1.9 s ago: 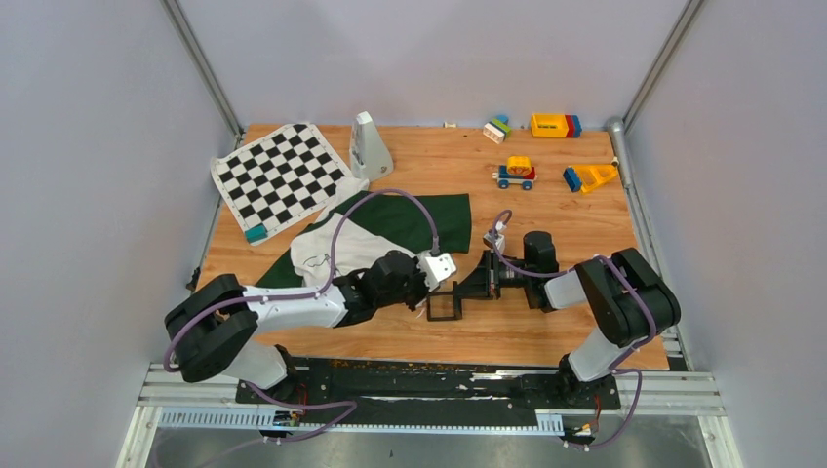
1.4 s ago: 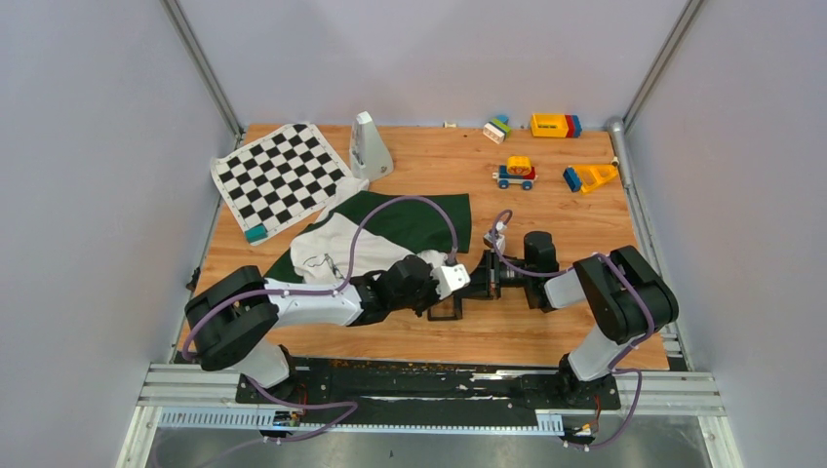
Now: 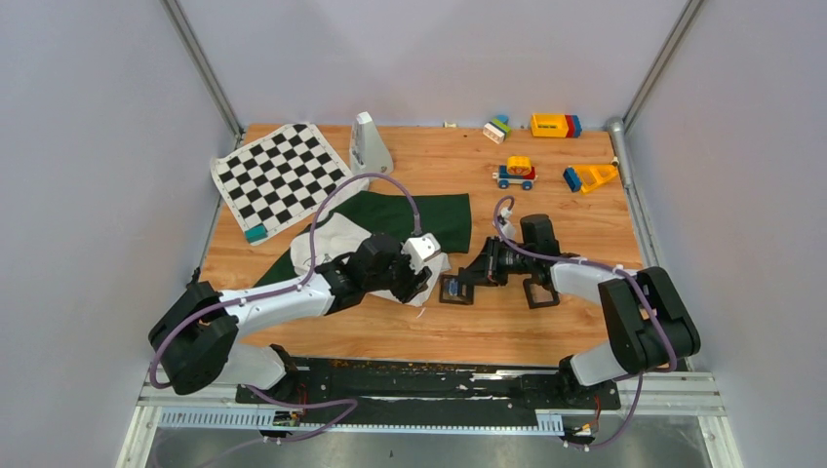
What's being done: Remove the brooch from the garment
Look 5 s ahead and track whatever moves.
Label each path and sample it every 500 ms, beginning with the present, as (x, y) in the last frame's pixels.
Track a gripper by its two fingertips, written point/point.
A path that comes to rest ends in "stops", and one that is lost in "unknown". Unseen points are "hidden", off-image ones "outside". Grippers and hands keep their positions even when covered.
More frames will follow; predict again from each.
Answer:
green and white shirt: (373, 242) (373, 242) (373, 242) (373, 242) (373, 242) (383, 241) (404, 240) stops
black square frame box: (456, 290) (459, 286) (459, 287) (487, 266) (496, 254) (512, 251) (531, 247) (537, 245) (539, 244) (539, 244) hidden
robot's left gripper: (418, 272)/(427, 287) (416, 279)/(424, 289) (397, 259)/(409, 267) (384, 255)/(398, 262) (367, 250)/(383, 256) (332, 243)/(352, 245) (332, 245)/(353, 246) (338, 256)/(364, 259) (365, 254)/(365, 254) (374, 250)/(388, 254) (347, 255)/(362, 257)
robot's right gripper: (458, 278)/(458, 279) (455, 276)/(465, 280) (434, 287)/(442, 286) (455, 283)/(464, 284) (468, 257)/(490, 261) (421, 272)/(435, 273) (491, 221)/(507, 229) (432, 244)/(457, 244) (412, 278)/(431, 275) (390, 270)/(410, 262) (373, 268)/(386, 261)

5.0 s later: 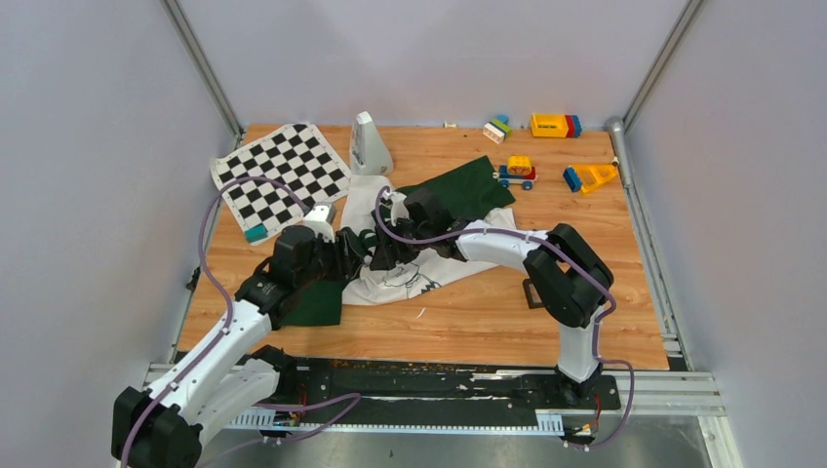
round white brooch: (366, 261) (364, 264) (364, 264) (365, 265) (367, 268) (370, 270) (371, 271) (371, 271) (373, 272) (379, 276) (380, 274)
robot's left gripper: (348, 257)/(362, 258) (353, 274)/(362, 275) (349, 277)/(358, 278) (357, 278)/(357, 278) (363, 271)/(363, 271) (368, 283)/(368, 283) (373, 283)/(375, 283) (362, 287)/(374, 286) (369, 287)/(369, 287) (377, 280)/(377, 280) (378, 276)/(378, 276)

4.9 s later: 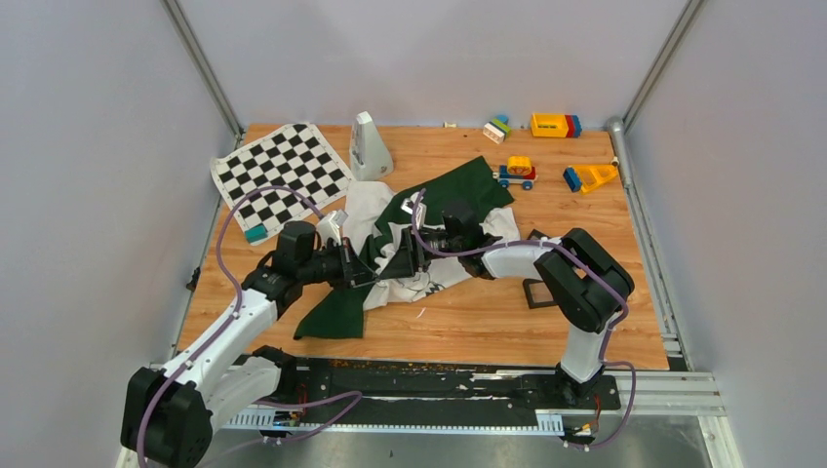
round white brooch: (380, 274) (380, 274) (377, 273) (362, 263) (362, 261) (385, 269) stops
robot's left gripper: (378, 276)/(378, 276) (378, 274)/(378, 274) (376, 275)/(376, 275) (355, 261)/(355, 261) (360, 259)/(360, 259) (381, 270)/(381, 270) (382, 270)/(382, 270) (382, 268)/(385, 269) (378, 264)/(385, 268) (385, 271)/(392, 274) (385, 271)/(394, 275)

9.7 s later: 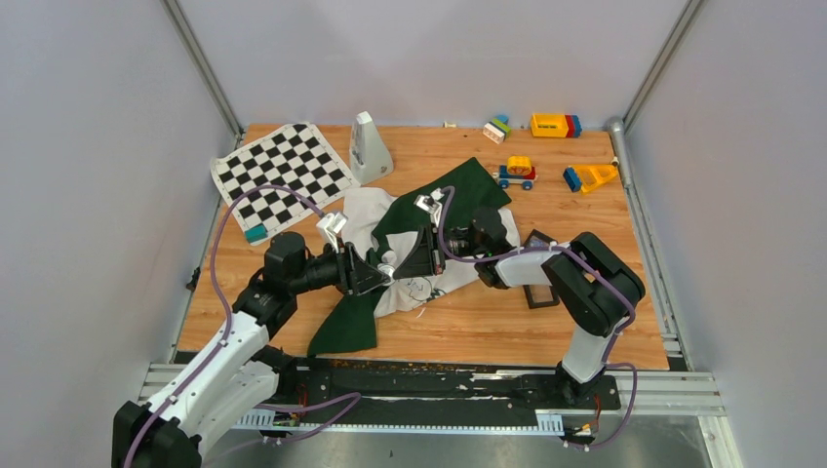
round white brooch: (385, 274) (385, 274) (385, 274) (393, 280) (412, 292) hidden (382, 253) stops
robot's left gripper: (381, 272)/(389, 276) (386, 275)/(390, 277) (384, 275)/(385, 275) (382, 275)/(382, 275) (415, 284)/(415, 284) (360, 245)/(360, 245) (379, 252)/(379, 252) stops
robot's right gripper: (394, 273)/(393, 273) (394, 274)/(393, 273) (394, 273)/(394, 273) (397, 270)/(396, 266) (473, 221)/(498, 228) (507, 271)/(532, 281) (517, 281)/(537, 288) (517, 285)/(533, 291) (511, 289)/(518, 291) stops

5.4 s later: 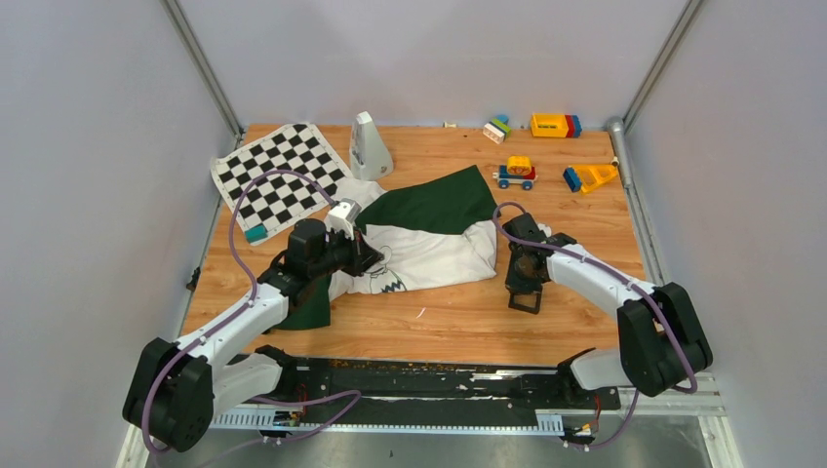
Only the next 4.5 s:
black square frame box: (525, 299) (498, 287) (471, 283) (460, 281) (457, 280) (454, 283) (426, 298) (417, 293) (421, 286) (424, 286)
round white brooch: (386, 256) (396, 259) (423, 269) (438, 279) (437, 277) (426, 268) (401, 266) (405, 272) hidden hidden
robot's left gripper: (382, 255)/(382, 255) (388, 257)/(388, 257) (419, 268)/(419, 268) (435, 280)/(435, 280) (435, 278)/(435, 278) (422, 268)/(422, 268) (396, 268)/(396, 268) (400, 269)/(400, 269) (406, 280)/(406, 280) (410, 278)/(410, 278)
robot's right gripper: (512, 291)/(514, 292) (492, 284)/(494, 284) (462, 279)/(463, 279) (451, 278)/(452, 278) (451, 274)/(452, 274) (448, 275)/(449, 275) (428, 279)/(428, 280) (422, 275)/(422, 275) (427, 269)/(428, 269) (429, 270)/(430, 271)

